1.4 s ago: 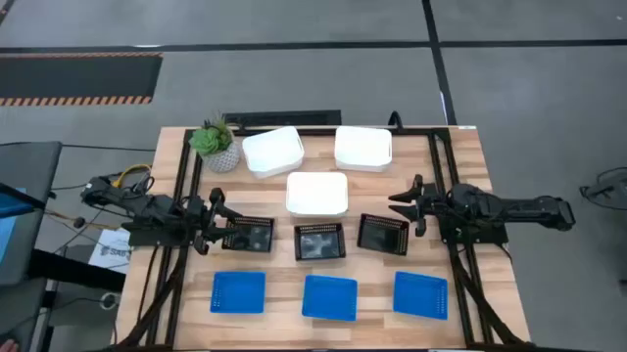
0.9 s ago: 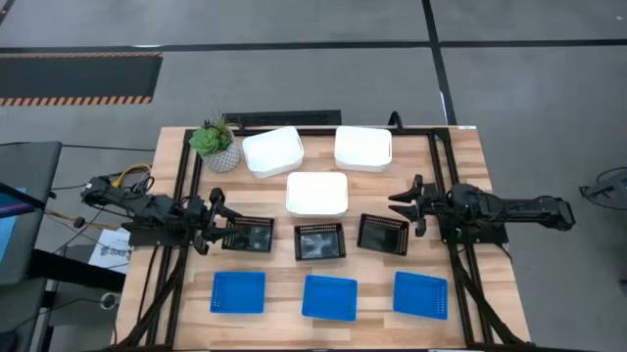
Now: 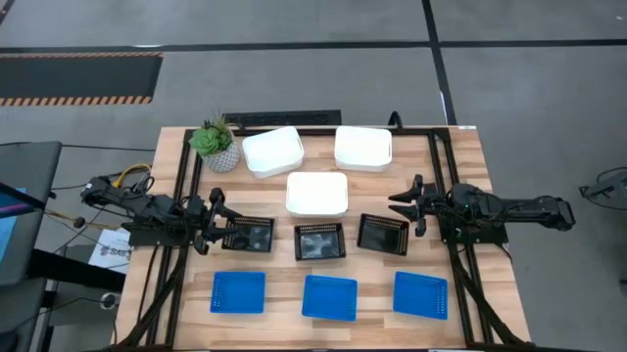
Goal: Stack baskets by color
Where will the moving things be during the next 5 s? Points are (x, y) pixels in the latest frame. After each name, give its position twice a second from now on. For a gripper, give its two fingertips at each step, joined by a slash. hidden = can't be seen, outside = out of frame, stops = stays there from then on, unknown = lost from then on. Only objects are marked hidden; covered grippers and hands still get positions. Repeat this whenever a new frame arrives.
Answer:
white plastic basket: (317, 194) (317, 194) (317, 194) (317, 194) (317, 194) (317, 194) (317, 193) (317, 191) (317, 190) (335, 149) (367, 134)
robot's left gripper: (242, 217)/(239, 230) (242, 217)/(239, 230) (242, 205)/(241, 217) (229, 178)/(231, 188) (218, 150)/(226, 159) (226, 162)/(233, 171) stops
robot's right gripper: (388, 206)/(388, 197) (387, 206)/(388, 197) (388, 203)/(388, 196) (405, 180)/(403, 173) (391, 154)/(399, 147) (339, 174)/(343, 159) (312, 174)/(313, 161) (318, 179)/(318, 169) (318, 174)/(318, 174) (341, 130)/(341, 129) (367, 120)/(367, 120)

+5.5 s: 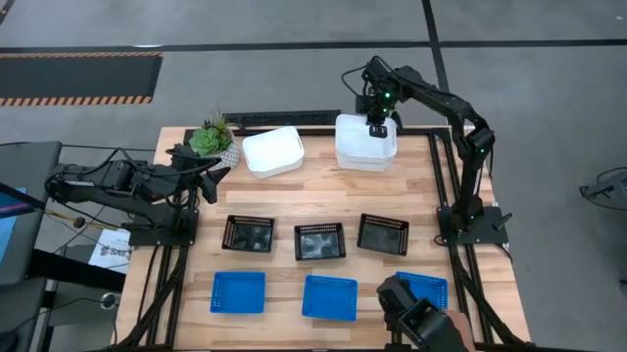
white plastic basket: (365, 139) (373, 134) (376, 129) (375, 131) (374, 132) (373, 135) (373, 139) stops
robot's right gripper: (367, 125)/(367, 125) (373, 121)/(373, 121) (380, 112)/(380, 112) (378, 119)/(378, 119) (377, 118)/(377, 118) (377, 121)/(377, 121) (375, 125)/(375, 125) (374, 131)/(374, 130) (373, 133)/(374, 126) (390, 128)/(396, 120) (409, 135)/(416, 131)

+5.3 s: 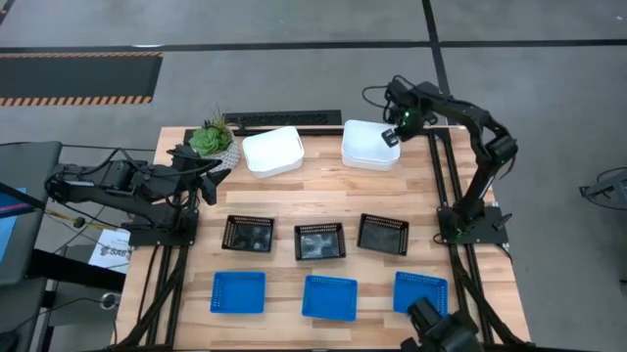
white plastic basket: (371, 144) (350, 142) (344, 141) stops
white plastic basket: (370, 148) (349, 146) (343, 145) stops
white plastic basket: (273, 152) (273, 152) (273, 152) (273, 152) (273, 152) (275, 154) (277, 163) (275, 171) (275, 159) (298, 123) (330, 107)
robot's right gripper: (404, 143)/(409, 141) (379, 144)/(384, 141) (357, 117)/(361, 113) (296, 153)/(296, 142) (288, 169)/(287, 156) (294, 175)/(292, 163) (293, 190)/(292, 182) (290, 195)/(290, 191) (289, 191)/(289, 190) (321, 140)/(321, 140) (351, 134)/(351, 134)

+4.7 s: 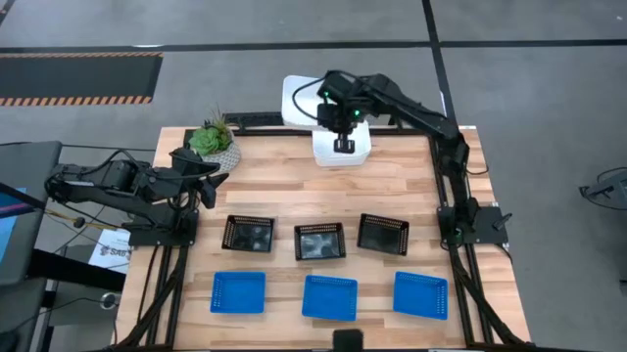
white plastic basket: (341, 141) (341, 141) (341, 141) (343, 141) (344, 142) (345, 143) (345, 143) (341, 142) (333, 142) (327, 143) (327, 143)
white plastic basket: (341, 145) (341, 145) (341, 145) (343, 145) (344, 146) (345, 147) (345, 147) (341, 146) (333, 146) (326, 147) (326, 147)
white plastic basket: (312, 104) (341, 110) (342, 129) (344, 132) (344, 135) (345, 139) (345, 139) (341, 138) (334, 139) (328, 140) (328, 140)
robot's right gripper: (334, 130)/(334, 130) (355, 136)/(355, 136) (360, 145)/(360, 145) (360, 153)/(360, 153) (362, 159)/(361, 157) (361, 152)/(361, 141) (390, 137)/(396, 131) (371, 145)/(375, 140) (360, 143)/(363, 138) (380, 177)/(384, 171) (385, 239)/(391, 226)

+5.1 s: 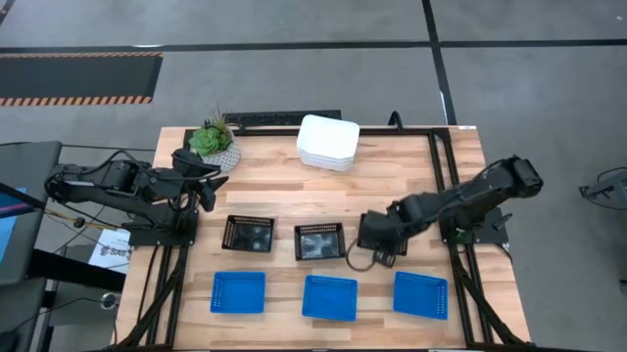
black plastic basket: (383, 235) (383, 234) (380, 231) (372, 229) (330, 217) (322, 236) (325, 236) (327, 220) (330, 196) (329, 188) (330, 188)
black plastic basket: (319, 242) (319, 242) (319, 242) (319, 242) (319, 242) (319, 242) (324, 239) (327, 222) (330, 198) (329, 189) (330, 189)
robot's right gripper: (381, 248)/(387, 234) (382, 252)/(387, 240) (384, 248)/(386, 242) (369, 242)/(369, 242) (333, 236)/(333, 236) (326, 253)/(326, 253) (328, 255)/(328, 253) (330, 237)/(331, 231) (331, 208)/(331, 202) (323, 201)/(323, 194) (270, 227)/(270, 219)

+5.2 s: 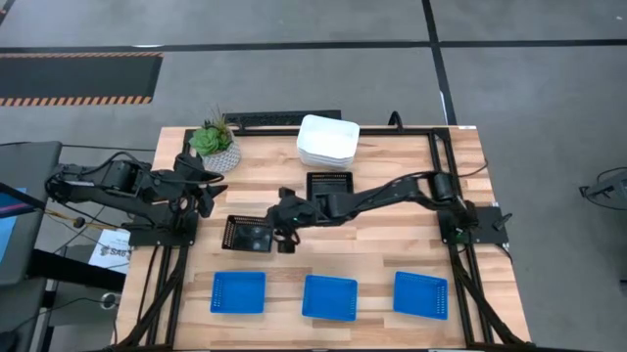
black plastic basket: (248, 234) (248, 234) (248, 234) (252, 232) (270, 221) (298, 202) (334, 178) (333, 184) stops
robot's right gripper: (264, 226)/(265, 219) (254, 227)/(255, 210) (260, 225)/(262, 209) (266, 222)/(269, 208) (271, 217)/(271, 216) (311, 181)/(311, 181) (338, 165)/(338, 165) (335, 173)/(335, 172) (334, 176)/(334, 168) (355, 177)/(358, 166) (402, 240)/(407, 228)

